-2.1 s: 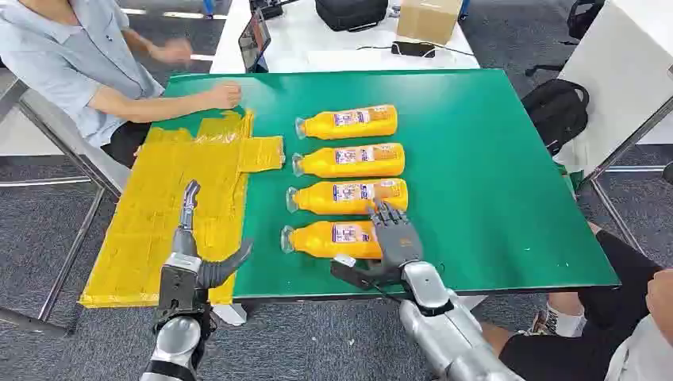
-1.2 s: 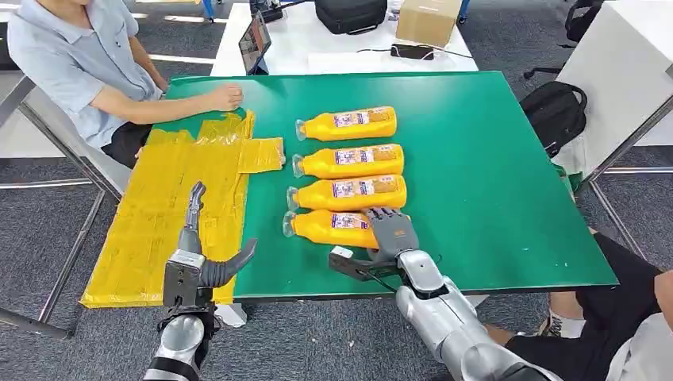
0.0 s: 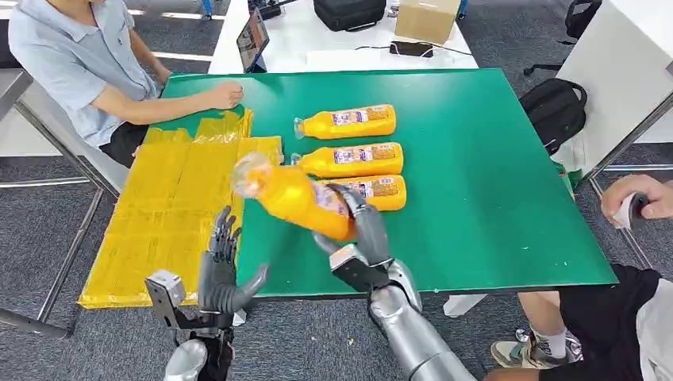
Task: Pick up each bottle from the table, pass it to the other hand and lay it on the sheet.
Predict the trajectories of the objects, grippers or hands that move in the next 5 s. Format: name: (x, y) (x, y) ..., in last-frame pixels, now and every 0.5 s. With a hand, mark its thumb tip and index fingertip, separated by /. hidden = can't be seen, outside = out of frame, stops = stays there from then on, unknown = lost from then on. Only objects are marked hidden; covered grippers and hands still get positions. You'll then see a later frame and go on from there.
orange detergent bottle: (300, 200) (240, 231) (208, 234) (196, 228) (183, 223) (192, 163) (213, 153) (216, 166) (215, 186) (214, 207) (213, 211)
orange detergent bottle: (349, 194) (349, 194) (349, 194) (358, 211) (366, 229) stops
left robot hand: (266, 266)/(228, 207) (280, 258)/(240, 211) (280, 251)/(248, 194) (265, 244)/(236, 197) (250, 237)/(223, 199) (238, 186)/(185, 168) (235, 185)/(193, 153) (227, 198)/(199, 161) (217, 214)/(204, 174) (207, 230)/(209, 187) (213, 215)/(203, 168)
right robot hand: (317, 236)/(327, 185) (276, 263)/(269, 207) (258, 272)/(246, 207) (250, 280)/(240, 209) (241, 288)/(235, 211) (230, 313)/(229, 235) (233, 313)/(229, 236) (236, 313)/(230, 236) (239, 313)/(232, 237) (241, 313)/(233, 238) (247, 308)/(252, 221)
human hand (person in blue shirt) on the left: (238, 85)/(242, 95) (239, 96)/(244, 106) (293, 176)/(296, 193) (290, 167)/(293, 180) (287, 159)/(290, 168) (213, 104)/(218, 111) (194, 95)/(198, 102) stops
human hand (person in blue shirt) on the right: (168, 72)/(170, 80) (177, 68)/(182, 73) (175, 61)/(181, 68) (177, 51)/(183, 57) (180, 42)/(186, 46) (181, 5)/(191, 2) (209, 20)/(223, 16) (220, 25)/(234, 18) (228, 26)/(241, 18) (235, 28)/(247, 17) (232, 29)/(241, 16)
human hand (person in black shorts): (644, 212)/(612, 218) (661, 253)/(637, 234) (658, 274)/(639, 253) outside outside (634, 280)/(625, 306) (602, 284)/(562, 294) (596, 283)/(551, 291) (597, 280)/(553, 290) (598, 276)/(556, 289) outside

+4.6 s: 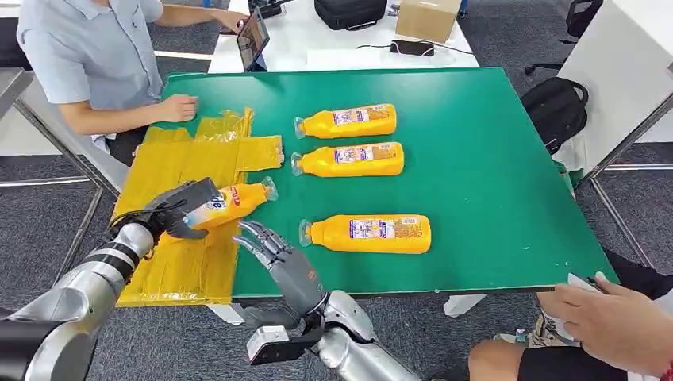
orange detergent bottle: (213, 211) (213, 211) (213, 211) (208, 192) (196, 147) (201, 119) (202, 114) stops
orange detergent bottle: (368, 233) (368, 233) (368, 233) (368, 233) (368, 233) (368, 233) (368, 233) (368, 230) (367, 223) (364, 215) (355, 206)
left robot hand: (205, 234)/(210, 189) (215, 210)/(201, 163) (225, 186)/(192, 136) (194, 197)/(142, 151) (167, 221)/(95, 185) (170, 222)/(96, 185) (179, 223)/(110, 180) (188, 222)/(122, 176) (194, 219)/(130, 173) (199, 217)/(138, 173) (202, 217)/(140, 178)
right robot hand: (242, 313)/(233, 238) (249, 307)/(256, 217) (256, 301)/(279, 196) (277, 293)/(285, 216) (353, 258)/(354, 201) (357, 260)/(357, 204) (370, 260)/(373, 204) (381, 256)/(389, 200) (387, 246)/(396, 196) (383, 239)/(394, 197) (368, 238)/(384, 193)
human hand (person in blue shirt) on the left: (192, 97)/(197, 103) (192, 98)/(197, 104) (192, 99)/(198, 105) (183, 163)/(177, 176) (168, 129)/(168, 141) (168, 122)/(173, 133) (200, 142)/(205, 151) (224, 159)/(229, 166) stops
human hand (person in blue shirt) on the right: (237, 28)/(248, 17) (230, 29)/(239, 15) (224, 31)/(230, 14) (198, 43)/(202, 33) (158, 72)/(164, 79) (124, 102)/(118, 111) (130, 121)/(123, 132) (140, 130)/(133, 142) stops
human hand (person in black shorts): (598, 276)/(556, 288) outside outside outside outside (669, 166)/(664, 153) (664, 167)/(656, 151) (654, 171)/(646, 153) (642, 177)/(638, 160) (644, 182)/(638, 165) (654, 186)/(647, 170)

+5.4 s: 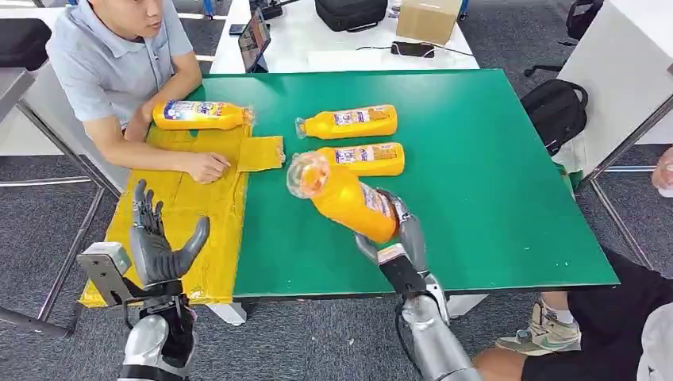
orange detergent bottle: (347, 200) (336, 199) (276, 232) (241, 246) (234, 234) (229, 218) (223, 175) (214, 163) (203, 180) (197, 209) (207, 218)
left robot hand: (205, 218)/(142, 181) (257, 252)/(210, 194) (282, 270)/(247, 200) (283, 262)/(256, 195) (274, 245)/(252, 192) (264, 228)/(243, 191) (251, 195)/(213, 162) (232, 188)/(203, 150) (213, 205)/(207, 160) (204, 234)/(203, 189) (216, 242)/(216, 195)
right robot hand: (356, 237)/(376, 189) (346, 236)/(365, 186) (307, 260)/(312, 205) (283, 273)/(276, 216) (269, 278)/(266, 214) (252, 287)/(263, 209) (256, 285)/(259, 212) (255, 294)/(248, 220) (250, 311)/(236, 232) (249, 321)/(230, 242) (247, 321)/(228, 241)
human hand (person in blue shirt) on the left: (225, 158)/(230, 165) (225, 158)/(230, 165) (225, 158)/(231, 165) (225, 157)/(231, 165) (221, 153)/(226, 160) (214, 146)/(219, 152) (182, 91)/(188, 97) (188, 69)/(194, 75) (224, 83)/(230, 89) (263, 114)/(270, 124) (288, 136)/(292, 147)
human hand (person in blue shirt) on the right: (144, 129)/(135, 142) (144, 129)/(135, 142) (144, 129)/(135, 142) (144, 129)/(135, 142) (144, 129)/(135, 142) (144, 129)/(135, 142) (143, 136)/(133, 151) stops
human hand (person in black shorts): (663, 189)/(655, 174) (659, 229)/(649, 210) (662, 260)/(653, 239) outside outside outside (631, 282)/(595, 296) (607, 292)/(570, 302) (575, 302)/(537, 310) (578, 294)/(539, 305) (601, 293)/(562, 305)

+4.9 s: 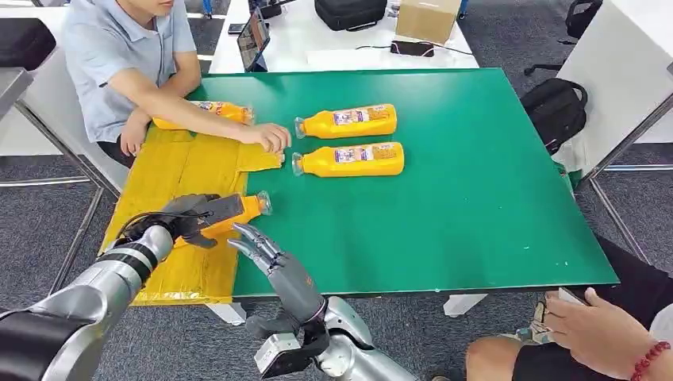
orange detergent bottle: (207, 218) (207, 218) (207, 218) (207, 218) (207, 218) (192, 151) (189, 138) stops
orange detergent bottle: (350, 160) (352, 161) (357, 177) (364, 203) (371, 228) (371, 229) (371, 228) (371, 224) (373, 219) (361, 214) (339, 208)
left robot hand: (214, 243)/(216, 196) (224, 236)/(216, 191) (213, 232)/(185, 191) (189, 230)/(133, 193) (165, 228)/(81, 195) (172, 224)/(96, 190) (189, 224)/(137, 189) (199, 227)/(156, 193) (200, 222)/(150, 188) (215, 227)/(158, 187) (240, 238)/(176, 189)
right robot hand: (247, 321)/(228, 241) (246, 323)/(226, 240) (272, 309)/(258, 230) (314, 283)/(312, 216) (356, 257)/(366, 201) (366, 253)/(377, 196) (374, 251)/(383, 195) (378, 246)/(386, 193) (383, 239)/(387, 196) (373, 238)/(376, 195) (352, 239)/(359, 188)
human hand (person in blue shirt) on the left: (284, 133)/(289, 143) (302, 151)/(302, 162) (295, 166)/(292, 181) (270, 180)/(268, 199) (246, 194)/(244, 218) (205, 138)/(200, 156) (196, 159)/(191, 171) (196, 184)/(192, 194) stops
human hand (person in black shorts): (590, 290)/(547, 302) (645, 304)/(623, 319) (661, 280)/(645, 288) (651, 230)/(633, 225) (641, 181)/(620, 162) (627, 191)/(608, 173) (648, 187)/(633, 167) (668, 186)/(662, 166) outside outside outside

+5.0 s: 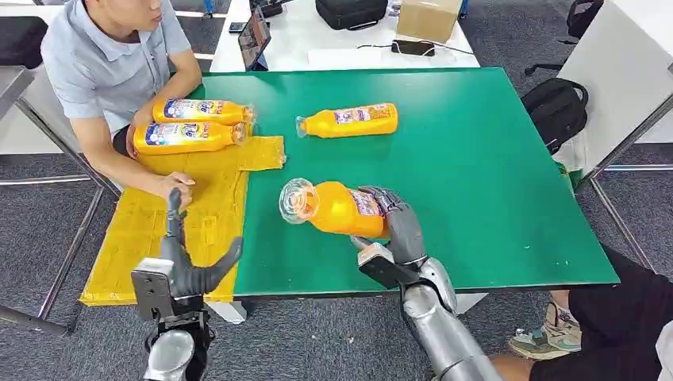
orange detergent bottle: (339, 208) (350, 201) (275, 239) (245, 260) (231, 238) (218, 207) (218, 188) (213, 200) (215, 211) (222, 215) (222, 216)
left robot hand: (240, 238)/(176, 189) (277, 268)/(228, 203) (292, 275)/(253, 203) (292, 271)/(252, 203) (272, 250)/(228, 202) (247, 225)/(200, 200) (232, 208)/(199, 174) (220, 224)/(213, 177) (215, 236)/(215, 188) (226, 231)/(220, 183) (224, 207)/(191, 173)
right robot hand: (352, 239)/(359, 188) (349, 235)/(368, 174) (295, 266)/(286, 208) (275, 282)/(256, 226) (257, 294)/(248, 233) (236, 307)/(242, 238) (243, 315)/(233, 243) (240, 316)/(226, 245) (238, 313)/(223, 242) (238, 312)/(221, 240) (239, 312)/(227, 239)
human hand (person in blue shirt) on the left: (193, 182)/(190, 193) (188, 181)/(190, 191) (188, 181)/(191, 190) (188, 181)/(191, 190) (173, 174)/(176, 184) (155, 164)/(157, 176) (118, 170)/(114, 183) (134, 176)/(120, 195) (134, 177)/(120, 196) (139, 149)/(132, 163) (197, 123)/(197, 135)
human hand (person in black shorts): outside (669, 258)/(661, 234) outside outside outside outside (626, 321)/(582, 327) (587, 310)/(548, 319) (591, 309)/(552, 320) (619, 326)/(591, 341) (652, 314)/(639, 321)

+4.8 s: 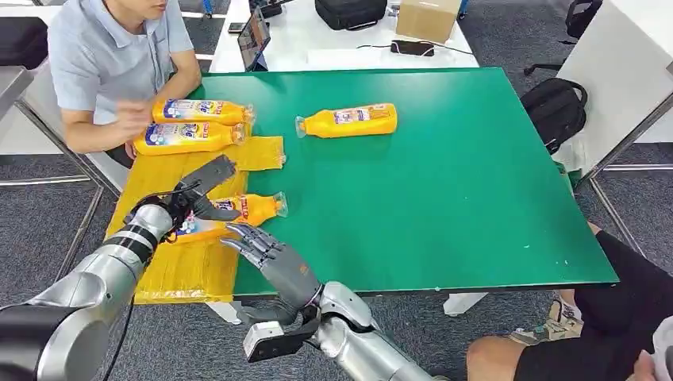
orange detergent bottle: (222, 216) (222, 216) (222, 216) (222, 216) (197, 191) (182, 168) (183, 164) stops
orange detergent bottle: (348, 122) (356, 154) (359, 201) (357, 225) (356, 223) (357, 218) (335, 217) (325, 203) (306, 208) (269, 230) (246, 241)
left robot hand: (239, 214)/(216, 174) (202, 198)/(155, 172) (171, 215)/(88, 196) (185, 226)/(86, 198) (201, 221)/(107, 187) (204, 219)/(114, 186) (224, 218)/(151, 180) (243, 230)/(195, 182) (247, 253)/(205, 185) (252, 263)/(198, 182) (267, 258)/(203, 176)
right robot hand: (238, 309)/(222, 240) (241, 317)/(235, 238) (298, 290)/(298, 223) (349, 260)/(354, 205) (364, 250)/(372, 196) (368, 245)/(375, 198) (355, 246)/(357, 204) (339, 240)/(350, 189) (320, 246)/(331, 189) (294, 264)/(292, 207) (273, 270)/(260, 214)
human hand (person in blue shirt) on the left: (146, 106)/(150, 115) (272, 149)/(268, 167) (317, 196)/(307, 214) (287, 194)/(284, 216) (233, 168)/(233, 193) (190, 130)/(190, 148) (171, 93)/(176, 106) (166, 86)/(174, 95) stops
human hand (person in blue shirt) on the right: (138, 142)/(134, 158) (137, 142)/(132, 158) (137, 142)/(131, 158) outside (142, 128)/(135, 142) (140, 132)/(133, 145) (139, 106)/(131, 117) outside outside outside outside
human hand (person in black shorts): (646, 354)/(634, 370) (661, 255)/(645, 247) (645, 210)/(626, 191) (627, 201)/(611, 181) (632, 201)/(621, 181) (649, 205)/(630, 189) outside outside outside outside outside

